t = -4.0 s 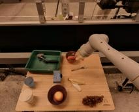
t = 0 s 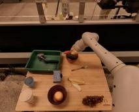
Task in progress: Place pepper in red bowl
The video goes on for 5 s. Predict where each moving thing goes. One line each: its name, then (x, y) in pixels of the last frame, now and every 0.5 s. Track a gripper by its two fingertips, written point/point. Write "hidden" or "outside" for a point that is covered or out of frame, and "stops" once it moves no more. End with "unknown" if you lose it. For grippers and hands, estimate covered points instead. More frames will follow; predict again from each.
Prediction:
red pepper: (69, 53) (69, 53) (68, 53) (69, 53) (70, 54) (71, 60) stops
robot's right gripper: (72, 50)/(72, 50) (72, 50)/(72, 50) (71, 51)/(71, 50) (72, 52)/(71, 50) (73, 56)/(71, 45) stops

